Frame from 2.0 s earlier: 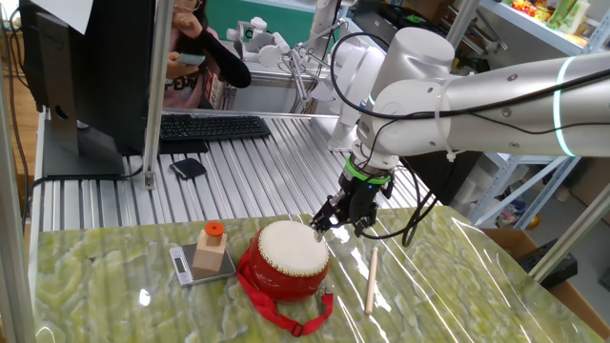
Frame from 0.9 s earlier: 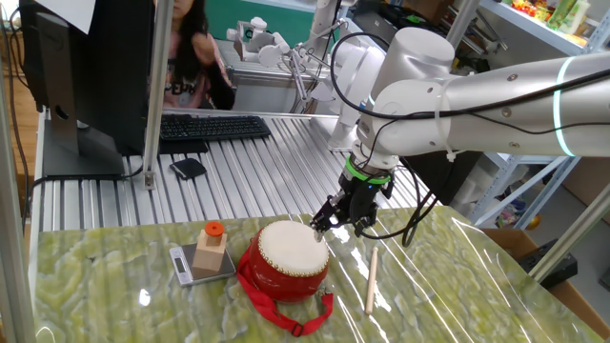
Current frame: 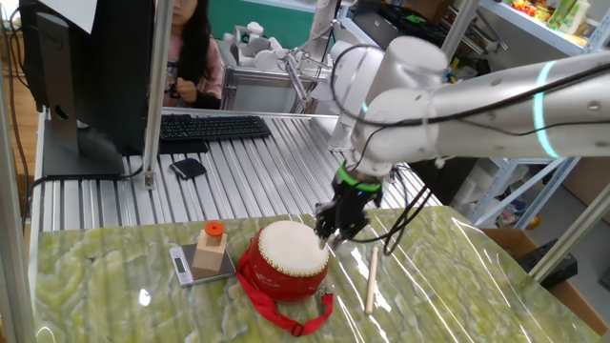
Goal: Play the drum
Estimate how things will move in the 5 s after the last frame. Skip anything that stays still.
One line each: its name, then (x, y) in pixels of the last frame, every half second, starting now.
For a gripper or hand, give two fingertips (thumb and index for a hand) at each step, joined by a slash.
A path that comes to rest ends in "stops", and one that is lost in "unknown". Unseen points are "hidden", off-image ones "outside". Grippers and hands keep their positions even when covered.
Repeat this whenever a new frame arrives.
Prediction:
hand on the right: (174, 87)/(176, 81) (233, 84)/(242, 86) (239, 58)/(247, 55) (235, 44)/(243, 37) (235, 41)/(243, 35) (235, 38)/(243, 32) (235, 36)/(243, 31) (238, 33)/(246, 28) stops
gripper: (317, 253)/(327, 253) (318, 258)/(318, 258) (315, 251)/(315, 251) (323, 248)/(323, 248) (319, 249)/(319, 249) (318, 247)/(318, 247) (319, 246)/(319, 246) (326, 241)/(326, 241) (327, 241)/(327, 241) stops

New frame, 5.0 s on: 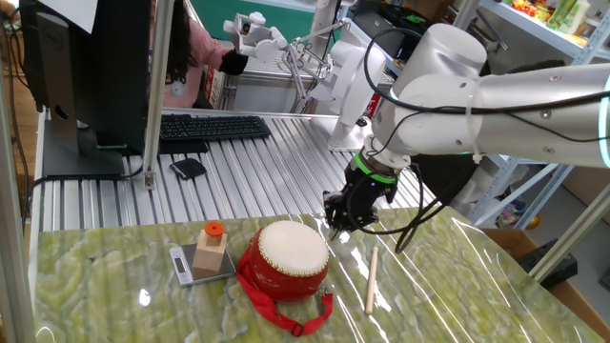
hand on the right: (238, 32)/(246, 27) (238, 31)/(246, 26) (238, 31)/(246, 26) (238, 32)/(246, 26) (239, 33)/(247, 28) (249, 35)/(257, 29) stops
gripper: (329, 239)/(329, 239) (328, 237)/(328, 237) (329, 236)/(329, 236) (330, 236)/(330, 236) (332, 236)/(332, 236) (351, 234)/(351, 234) (361, 235)/(361, 235) stops

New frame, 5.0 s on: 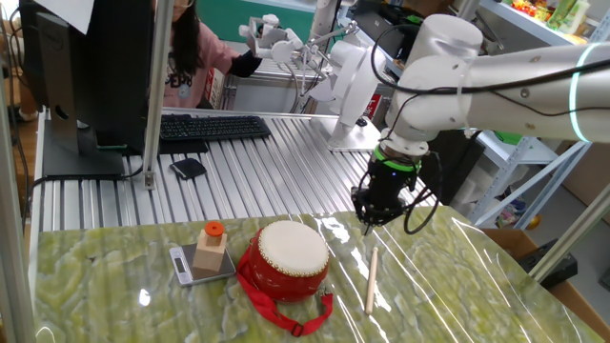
hand on the right: (252, 35)/(260, 29) (236, 22)/(243, 14) (230, 18)/(235, 9) (229, 17)/(234, 9) (229, 18)/(234, 10) (234, 18)/(240, 9) (238, 22)/(244, 13) (241, 28)/(248, 20) (241, 31)/(248, 23) (241, 35)/(248, 27) (240, 38)/(248, 30)
gripper: (363, 235)/(363, 235) (363, 235)/(363, 235) (363, 234)/(363, 234) (363, 234)/(363, 234) (365, 234)/(365, 234) (375, 231)/(375, 231) (382, 235)/(382, 235) (385, 246)/(385, 246) (386, 253)/(386, 253) (381, 257)/(381, 257) (381, 262)/(389, 265)

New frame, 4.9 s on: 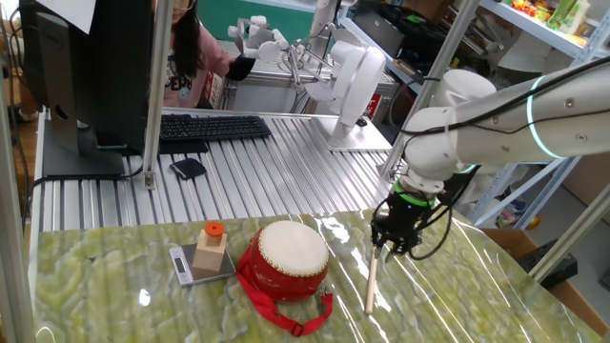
hand on the right: (240, 37)/(248, 30) (242, 41)/(248, 33) (242, 43)/(248, 35) (241, 45)/(247, 37) (240, 47)/(247, 39) (240, 48)/(247, 40) (240, 50)/(247, 42) (239, 52)/(246, 45) (239, 55)/(246, 47) stops
gripper: (379, 259)/(383, 260) (382, 264)/(390, 267) (381, 268)/(388, 271) (376, 271)/(388, 277) (369, 271)/(391, 281) (368, 272)/(390, 283) (370, 279)/(388, 288) (370, 283)/(384, 291) (369, 287)/(383, 295) (368, 290)/(382, 298) (367, 293)/(380, 301)

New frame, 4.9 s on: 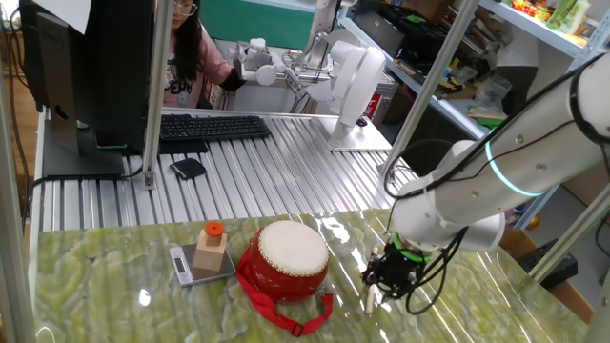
wooden drumstick: (372, 281) (372, 281) (374, 281) (377, 280) (380, 276) (384, 268) (385, 264) (387, 262) (388, 258) (389, 253) (389, 248)
hand on the right: (238, 57)/(245, 50) (238, 58)/(245, 50) (238, 58)/(245, 50) (238, 57)/(245, 50) (239, 55)/(246, 48) (240, 52)/(247, 45) (240, 50)/(248, 44) (241, 49)/(248, 42) (241, 46)/(248, 39) (240, 42)/(248, 36) (239, 38)/(247, 31)
gripper: (367, 293)/(381, 300) (367, 295)/(380, 302) (368, 295)/(379, 302) (371, 298)/(376, 301) (371, 296)/(375, 298) (372, 292)/(377, 294) (376, 285)/(381, 287) (376, 283)/(381, 285) (379, 279)/(383, 281) (380, 275)/(384, 278) (380, 271)/(385, 273)

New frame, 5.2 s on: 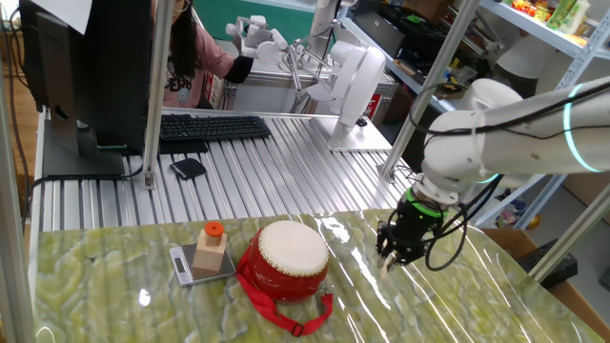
wooden drumstick: (390, 245) (388, 242) (386, 242) (382, 246) (380, 250) (373, 252) (365, 254) (362, 251) (359, 248) stops
hand on the right: (238, 36)/(246, 29) (235, 31)/(243, 23) (233, 28)/(240, 20) (227, 24)/(234, 16) (224, 22)/(232, 14) (222, 22)/(229, 15) (219, 23)/(227, 15) (220, 20)/(228, 13) (222, 17)/(229, 9) (230, 15)/(238, 8) (243, 13)/(251, 7)
gripper: (380, 268)/(385, 270) (379, 266)/(384, 268) (375, 266)/(380, 268) (370, 269)/(376, 271) (368, 272)/(373, 275) (359, 278)/(365, 280) (357, 277)/(363, 279) (357, 273)/(363, 275) (356, 269)/(362, 270) stops

